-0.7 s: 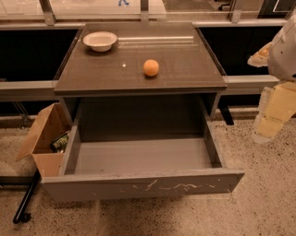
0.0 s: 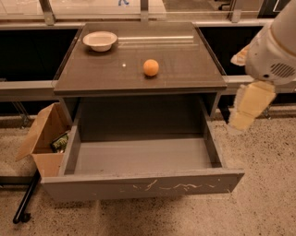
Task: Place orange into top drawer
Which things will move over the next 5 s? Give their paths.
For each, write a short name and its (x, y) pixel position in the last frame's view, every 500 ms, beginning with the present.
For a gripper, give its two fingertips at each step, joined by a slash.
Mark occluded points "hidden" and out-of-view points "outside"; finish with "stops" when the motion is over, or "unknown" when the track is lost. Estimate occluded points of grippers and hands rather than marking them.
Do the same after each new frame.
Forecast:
robot gripper with yellow fingers: (234, 131)/(232, 60) (196, 121)/(208, 63) (181, 115)/(197, 63) (176, 109)/(194, 60) (167, 96)/(189, 56) (159, 86)/(183, 53) (150, 82)/(175, 52) (141, 79)/(166, 52) (138, 77)/(163, 52) (138, 74)/(160, 54) (142, 70)/(150, 60)

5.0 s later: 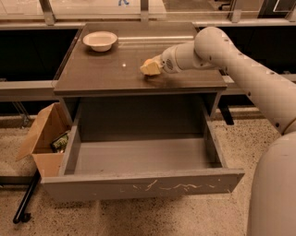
orange: (151, 66) (152, 69) (154, 73) (154, 79) (151, 93) (155, 119) (154, 131) (151, 137) (149, 138) stops
robot gripper with yellow fingers: (142, 70)/(150, 60) (143, 73)/(152, 62) (144, 77)/(153, 65) (144, 84)/(153, 71) (142, 98)/(150, 84) (146, 124)/(153, 110) (146, 137)/(152, 122) (144, 142)/(150, 129) (142, 144)/(148, 131) (141, 143)/(148, 130) (141, 148)/(153, 125)

